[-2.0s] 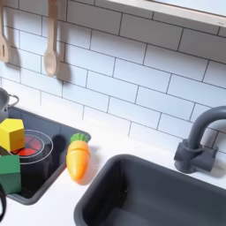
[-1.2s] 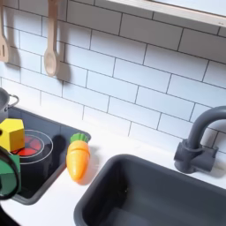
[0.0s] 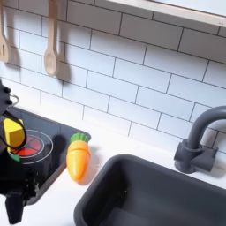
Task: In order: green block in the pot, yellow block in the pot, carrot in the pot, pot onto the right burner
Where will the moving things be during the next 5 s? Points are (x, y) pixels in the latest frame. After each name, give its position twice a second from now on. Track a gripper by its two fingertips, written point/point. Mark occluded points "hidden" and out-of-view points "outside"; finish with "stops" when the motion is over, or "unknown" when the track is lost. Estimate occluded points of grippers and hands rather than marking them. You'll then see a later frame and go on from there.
green block: (8, 173) (8, 173) (8, 173) (8, 174) (6, 175) (5, 177) (4, 178) (4, 178) (3, 178) (1, 160) hidden
gripper: outside/(16, 218) outside/(23, 207) outside/(29, 189) outside/(20, 176) outside/(19, 180) outside/(19, 189) outside/(16, 186) outside/(18, 180) outside/(12, 179) outside/(6, 151) outside

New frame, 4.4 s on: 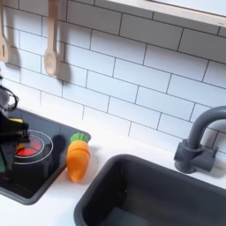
gripper: outside/(7, 160) outside outside outside outside outside outside outside outside outside outside

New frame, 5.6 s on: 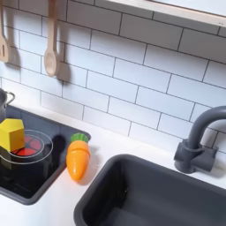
gripper: outside outside outside/(5, 87) outside/(27, 89) outside/(29, 104) outside/(25, 114) outside/(16, 117) outside/(18, 120) (1, 124)/(30, 122) (1, 126)/(30, 125) outside/(27, 140)

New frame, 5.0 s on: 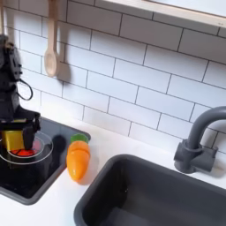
yellow block: (14, 135) (15, 134) (18, 134) stops
gripper: outside/(27, 140) (6, 145)/(22, 144) (8, 142)/(29, 141) (7, 132)/(36, 130) (6, 133)/(35, 132) (5, 140)/(34, 138) (4, 139)/(33, 138) (3, 132)/(32, 131) (3, 135)/(32, 134) (2, 143)/(31, 142) (4, 138)/(33, 136)

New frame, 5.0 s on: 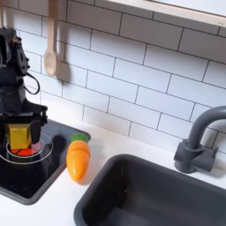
yellow block: (19, 134) (13, 133) (14, 133) (18, 113) (14, 100) hidden hidden hidden hidden hidden hidden
gripper: (4, 138)/(33, 136) (1, 131)/(23, 130) (5, 131)/(26, 129) (11, 110)/(33, 109) outside/(6, 91) outside outside outside outside outside outside

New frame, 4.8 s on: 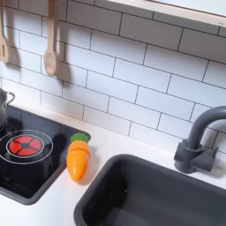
gripper: outside outside outside/(1, 84) outside/(3, 93) outside/(29, 103) (23, 110)/(54, 110) (37, 115)/(68, 115) (44, 127)/(75, 126) (51, 136)/(81, 135) (54, 137)/(84, 136) (56, 141)/(86, 141)

